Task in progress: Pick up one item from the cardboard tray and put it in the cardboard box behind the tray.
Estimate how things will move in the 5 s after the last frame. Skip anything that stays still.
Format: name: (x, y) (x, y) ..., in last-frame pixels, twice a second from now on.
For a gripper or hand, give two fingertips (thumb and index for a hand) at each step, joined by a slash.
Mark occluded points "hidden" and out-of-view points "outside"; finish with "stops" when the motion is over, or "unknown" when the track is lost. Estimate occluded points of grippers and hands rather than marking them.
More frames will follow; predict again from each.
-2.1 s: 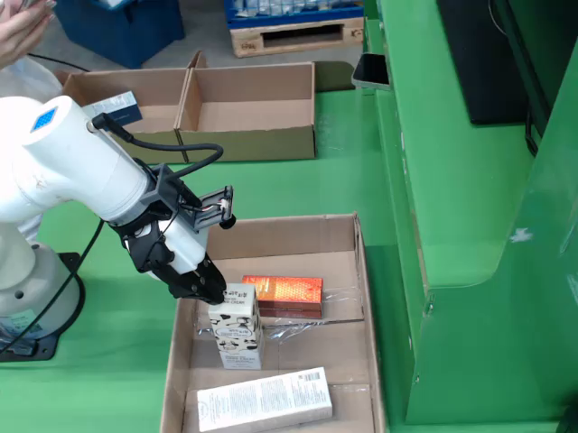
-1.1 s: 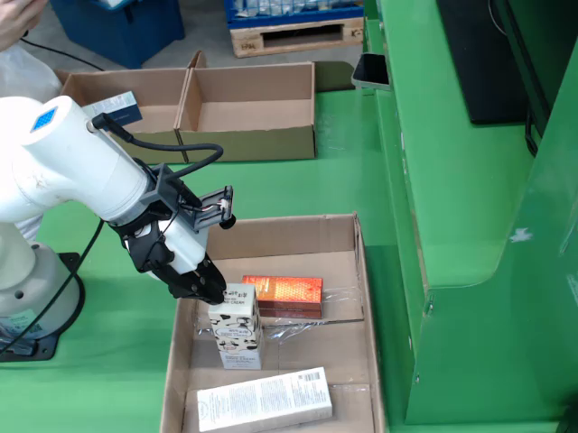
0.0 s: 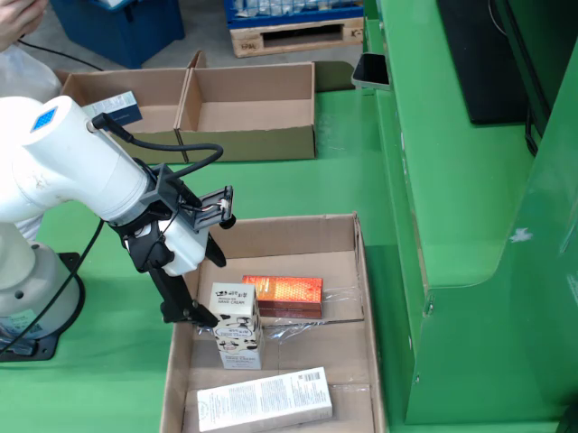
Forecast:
human hand: (27, 25)/(45, 5) (28, 25)/(47, 5) (28, 24)/(46, 4) (21, 21)/(35, 3) (17, 18)/(28, 2) (26, 22)/(38, 2) (39, 26)/(53, 3) (46, 27)/(62, 3) (47, 28)/(64, 3) stops
robot's right gripper: (216, 242)/(209, 318) (214, 236)/(206, 320) (214, 236)/(206, 320) (214, 236)/(206, 320) (214, 236)/(206, 320) (214, 236)/(206, 320) (223, 242)/(215, 325) (237, 252)/(231, 333) (243, 256)/(237, 336) stops

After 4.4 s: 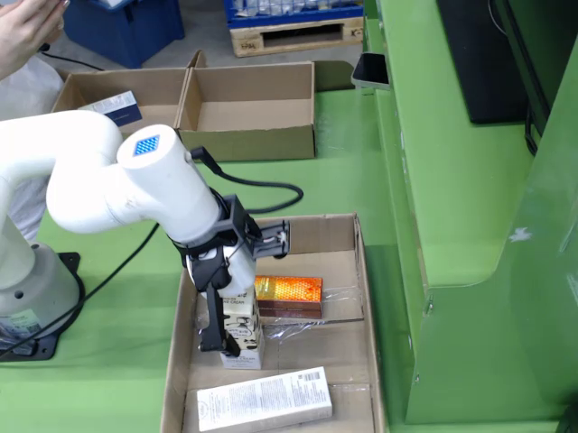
cow-patterned hand cream box: (237, 327) (237, 327) (237, 327) (237, 327) (238, 327) (238, 327) (239, 316) (245, 270) (266, 241) (293, 208) (318, 139)
human hand: (49, 29)/(66, 4) (48, 29)/(66, 5) (48, 29)/(66, 5) (47, 30)/(66, 6) (42, 19)/(57, 2) (38, 14)/(50, 1) outside outside outside outside outside
robot's right gripper: (246, 259)/(240, 339) (247, 257)/(241, 338) (250, 267)/(245, 335) (252, 283)/(250, 325) (253, 289)/(251, 321) (253, 289)/(251, 321) (252, 288)/(250, 320) (246, 236)/(249, 265) (247, 227)/(253, 253) (284, 165)/(292, 190) (300, 93)/(307, 117)

